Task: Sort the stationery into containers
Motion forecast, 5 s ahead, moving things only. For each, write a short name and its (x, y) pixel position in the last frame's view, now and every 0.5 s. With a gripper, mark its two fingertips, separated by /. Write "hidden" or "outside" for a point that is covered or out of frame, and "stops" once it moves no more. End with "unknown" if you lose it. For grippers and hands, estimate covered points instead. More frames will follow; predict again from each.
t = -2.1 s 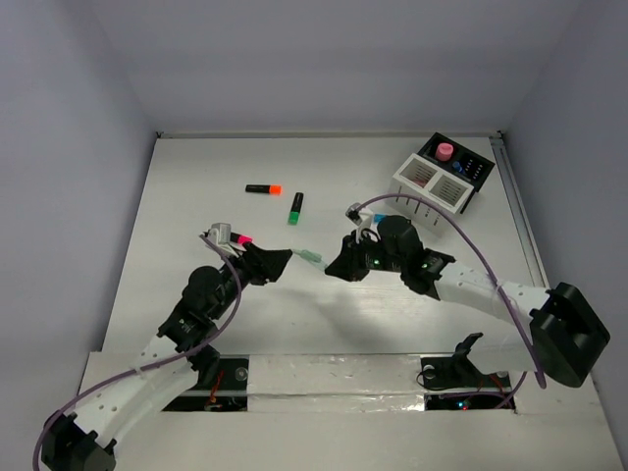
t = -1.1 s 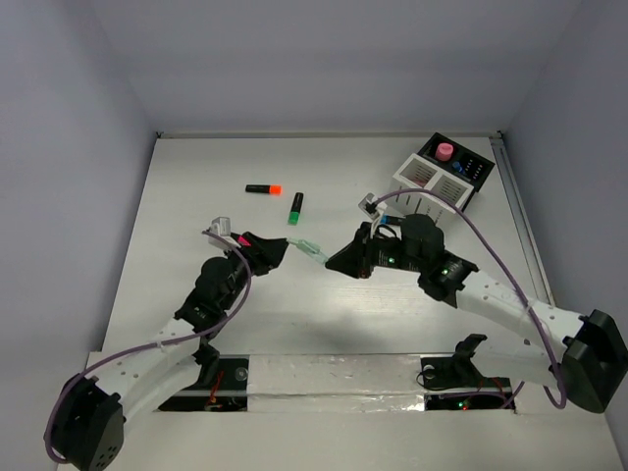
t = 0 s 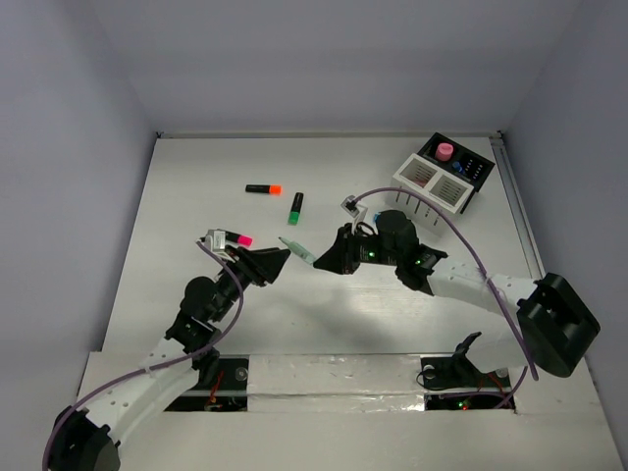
pale green highlighter: (293, 246) (295, 247) (295, 249) (298, 252) (300, 258) (296, 264) (290, 269) (301, 269) (319, 272) (333, 269) (342, 266)
clear green highlighter cap: (306, 256) (308, 257) (308, 259) (309, 262) (312, 266) (309, 270) (304, 274) (314, 273) (330, 275) (342, 277) (351, 278)
robot's left gripper: (278, 248)/(288, 249) (280, 248)/(285, 248) (284, 245)/(286, 245) (285, 241)/(286, 241) (285, 238)/(287, 238) (288, 236)/(289, 236) (289, 233)/(290, 232) (288, 236)/(289, 236) (281, 247)/(289, 247) (283, 259)/(297, 260) (291, 262)/(304, 263)
robot's right gripper: (313, 264)/(315, 263) (315, 263)/(316, 262) (315, 267)/(316, 266) (317, 270)/(318, 268) (320, 274)/(321, 273) (318, 277)/(319, 275) (310, 278)/(311, 277) (311, 267)/(312, 265) (326, 275)/(328, 274) (337, 278)/(357, 270) (345, 285)/(364, 278)

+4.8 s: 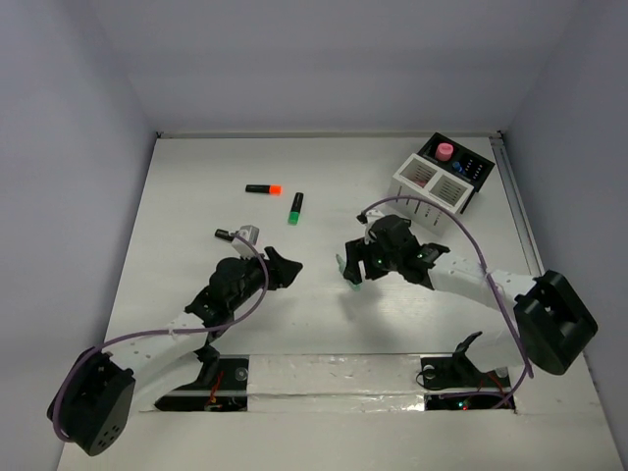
pale green highlighter: (342, 266) (342, 266) hidden hidden (344, 280) (336, 278) (329, 275) (328, 274) (328, 275) (323, 273) (318, 264)
clear green highlighter cap: (351, 278) (351, 278) (351, 278) hidden hidden (338, 287) (337, 286) (336, 285) (336, 285) (332, 283) (328, 276)
robot's left gripper: (286, 263)/(300, 264) (293, 262)/(306, 263) (294, 259)/(305, 260) (294, 257)/(305, 258) (299, 263)/(311, 263) (309, 263)/(321, 262) (319, 266)/(329, 266) (325, 265)/(329, 265) (326, 261)/(329, 261) (321, 257)/(324, 257) (293, 239)/(312, 243)
robot's right gripper: (343, 275)/(363, 268) (346, 284)/(362, 279) (336, 281)/(353, 276) (343, 282)/(360, 279) (353, 289)/(358, 288) (339, 289)/(345, 286) (332, 289)/(337, 286) (333, 290)/(338, 287) (331, 291)/(336, 288) (327, 289)/(332, 287) (322, 278)/(327, 275)

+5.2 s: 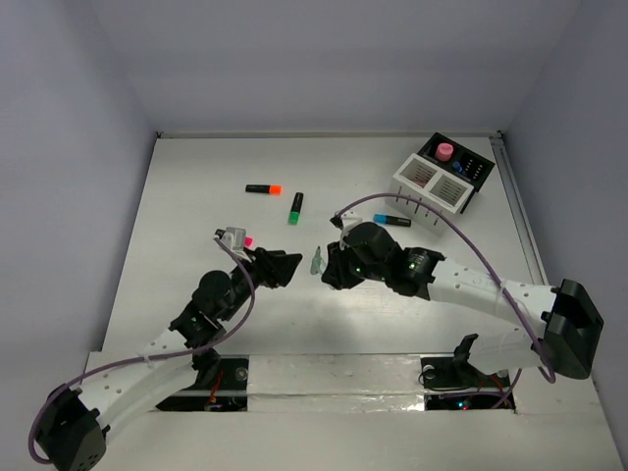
pale green highlighter: (316, 261) (317, 254) (312, 254) (308, 257) (308, 260) (307, 260) (308, 266) (313, 274) (322, 287) (335, 298) (345, 292)
clear green highlighter cap: (327, 274) (328, 267) (324, 268) (322, 270) (322, 272) (322, 271) (317, 271) (299, 277) (307, 287) (328, 294) (342, 285)
robot's left gripper: (284, 250)/(300, 253) (288, 264)/(302, 269) (298, 264)/(313, 271) (299, 263)/(312, 269) (302, 262)/(313, 268) (307, 266)/(312, 268) (309, 274)/(313, 277) (313, 283)/(316, 286) (317, 288)/(320, 292) (320, 311)/(325, 314) (355, 285)/(359, 288)
robot's right gripper: (324, 275)/(330, 273) (325, 271)/(329, 269) (321, 271)/(325, 270) (319, 274)/(322, 273) (318, 276)/(322, 275) (319, 276)/(322, 275) (325, 257)/(329, 255) (329, 224)/(329, 224) (329, 236)/(345, 235) (338, 246)/(355, 249) (357, 249)/(376, 251)

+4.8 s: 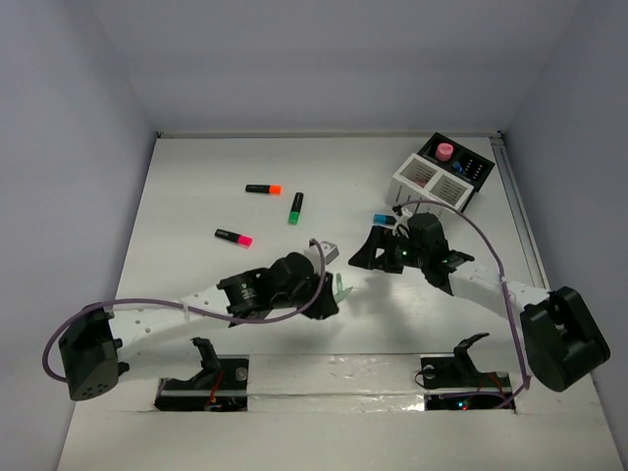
pale green highlighter: (341, 295) (351, 288) (351, 294) (357, 289) (361, 288) (362, 290) (361, 291) (360, 289) stops
clear green highlighter cap: (339, 287) (345, 282) (350, 286) (353, 279) (356, 277) (357, 279) (356, 280) (353, 277) (350, 276) (348, 275) (354, 270)
robot's left gripper: (334, 307)/(338, 309) (348, 296)/(352, 299) (338, 310)/(343, 312) (351, 298)/(355, 301) (353, 297)/(357, 300) (355, 300)/(358, 303) (353, 301)/(357, 305) (351, 299)/(355, 302) (351, 298)/(355, 302) (348, 300)/(351, 303) (349, 288)/(353, 291)
robot's right gripper: (349, 261)/(367, 264) (359, 252)/(374, 258) (357, 254)/(367, 263) (357, 257)/(366, 265) (349, 264)/(354, 274) (346, 268)/(347, 276) (346, 270)/(346, 274) (348, 269)/(348, 277) (343, 278)/(343, 286) (341, 277)/(341, 280) (352, 266)/(353, 266)

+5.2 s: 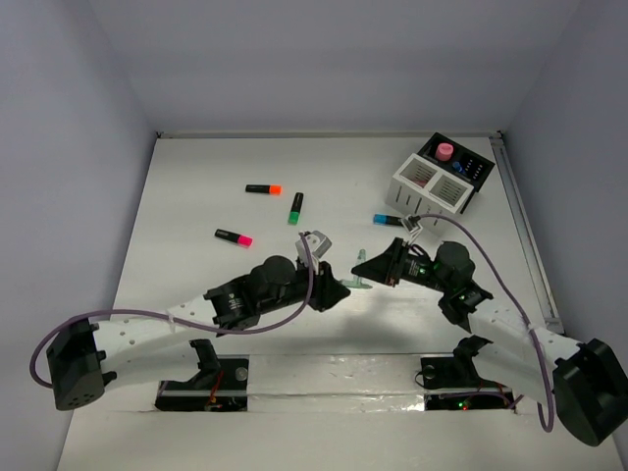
pale green highlighter: (355, 285) (359, 283) (357, 285) (356, 292) (357, 297) (358, 303) (358, 305) (358, 305) (354, 300) (346, 293) (350, 288)
clear green highlighter cap: (359, 267) (364, 266) (360, 268) (354, 274) (354, 279) (353, 285) (353, 287) (353, 287) (350, 282) (346, 277) (347, 275)
robot's left gripper: (344, 285)/(348, 289) (336, 280)/(338, 281) (330, 273)/(346, 284) (339, 272)/(355, 287) (348, 278)/(360, 293) (349, 287)/(358, 302) (347, 290)/(352, 300) (347, 291)/(352, 299) (347, 291)/(351, 298) (337, 286)/(339, 289) (326, 277)/(328, 278)
robot's right gripper: (352, 267)/(354, 268) (355, 269)/(357, 269) (348, 272)/(350, 272) (346, 279)/(347, 279) (346, 285)/(347, 286) (346, 291)/(347, 292) (345, 290)/(346, 291) (345, 290)/(345, 291) (344, 289)/(345, 290) (340, 281)/(341, 283) (343, 273)/(344, 275)

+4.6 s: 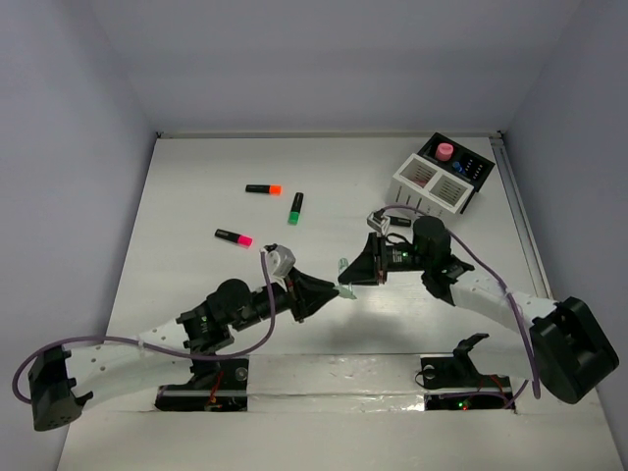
pale green highlighter: (343, 291) (351, 287) (356, 291) (355, 292) (353, 291) (348, 287) (343, 281) (339, 275) (337, 273) (332, 270) (328, 267)
robot's left gripper: (334, 284)/(336, 288) (331, 280)/(333, 282) (333, 283)/(348, 302) (340, 277)/(356, 297) (349, 284)/(358, 296) (348, 283)/(351, 287) (330, 267)/(333, 271) (329, 266)/(332, 270) (325, 264)/(328, 267) (321, 262)/(324, 265) (314, 259)/(317, 261)
robot's right gripper: (339, 279)/(340, 280) (343, 274)/(343, 275) (340, 283)/(340, 284) (337, 288)/(338, 289) (336, 286)/(337, 287) (336, 283)/(336, 284) (337, 272)/(337, 277) (338, 264)/(334, 271) (340, 262)/(338, 266) (344, 265)/(342, 268) (348, 268)/(345, 272)

